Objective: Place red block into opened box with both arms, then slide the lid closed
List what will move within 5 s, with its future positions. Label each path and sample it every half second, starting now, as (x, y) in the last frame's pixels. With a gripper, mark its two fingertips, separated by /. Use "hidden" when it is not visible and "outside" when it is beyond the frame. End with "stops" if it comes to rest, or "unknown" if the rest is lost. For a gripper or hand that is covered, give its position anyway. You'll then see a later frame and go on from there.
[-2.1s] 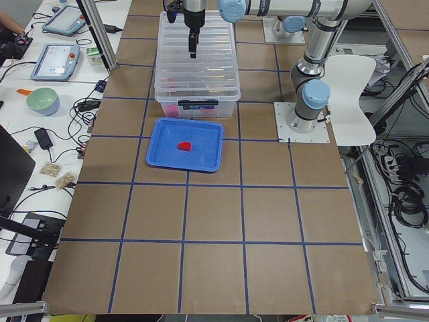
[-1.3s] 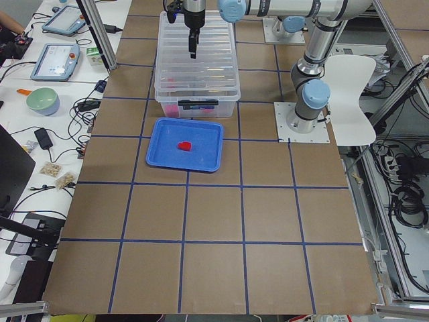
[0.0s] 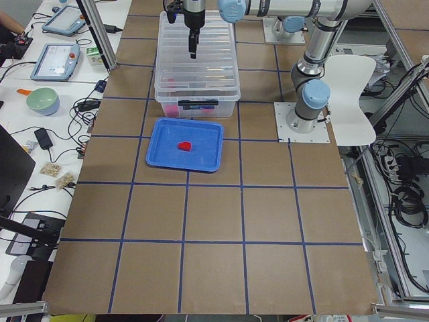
clear plastic box lid: (197, 52) (197, 51) (197, 50) (197, 49) (197, 45) (197, 41) (197, 37) (197, 33) (197, 29) (197, 27) (197, 26)
robot's right gripper: (200, 4)/outside (198, 12)/(200, 3) (198, 16)/(200, 7) (197, 18)/(199, 9) (196, 15)/(198, 7) (195, 13)/(197, 4) (196, 8)/outside (196, 5)/outside (197, 2)/outside outside outside

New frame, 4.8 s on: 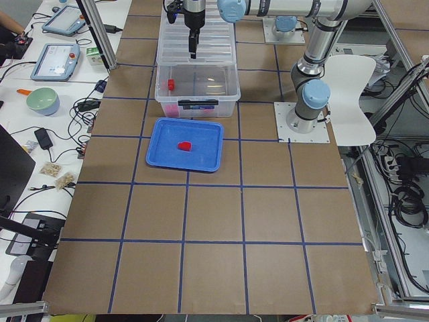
red block: (184, 146) (184, 146) (184, 146) (184, 146) (184, 146) (184, 146) (184, 146) (184, 146) (183, 147) (181, 143) (177, 128)
robot's left gripper: (194, 58)/(197, 45) (194, 59)/(196, 45) (194, 59)/(196, 45) (193, 59)/(196, 46) (189, 81)/(194, 66) (188, 130)/(194, 113) (189, 149)/(193, 132) (186, 152)/(191, 135) (185, 153)/(189, 141) (184, 151)/(186, 144) (179, 133)/(181, 126)

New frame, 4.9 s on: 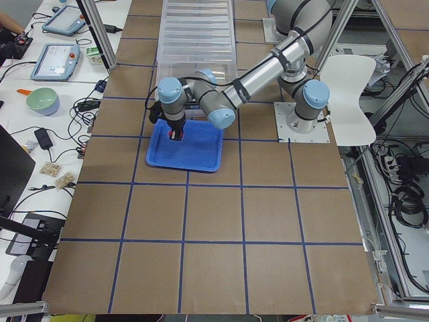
red block: (176, 135) (180, 101) (185, 95) (189, 93) (194, 92) hidden hidden hidden hidden hidden hidden
robot's left gripper: (179, 139)/(181, 133) (184, 108)/(186, 101) (191, 81)/(192, 75) (198, 85)/(198, 80) (200, 93)/(200, 88) (199, 97)/(200, 92) (200, 100)/(200, 95) (198, 101)/(199, 89) (191, 88)/(192, 74) (191, 68)/(193, 54) (195, 57)/(198, 45)

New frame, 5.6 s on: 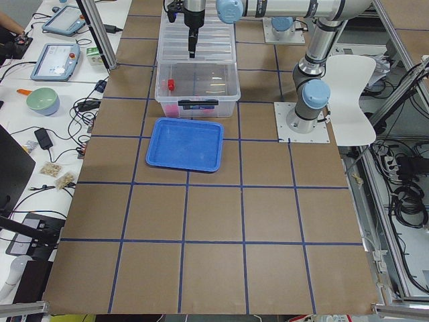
clear plastic box lid: (197, 25) (197, 25) (197, 25) (197, 25) (197, 25) (197, 28) (197, 31) (197, 35) (197, 40) (197, 43) (197, 47)
robot's right gripper: outside outside outside outside outside outside (199, 3)/outside (198, 7)/outside (197, 10)/(199, 1) (196, 11)/(199, 2) (196, 14)/(199, 5)

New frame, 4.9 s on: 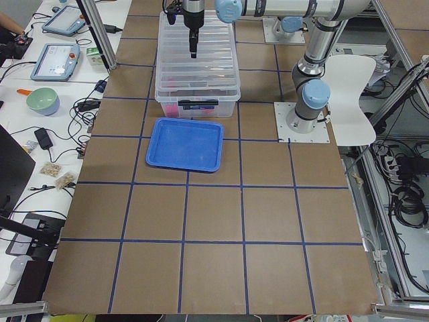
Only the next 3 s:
robot's right gripper: (196, 14)/(199, 5) (196, 15)/(199, 6) (193, 8)/outside outside outside stops

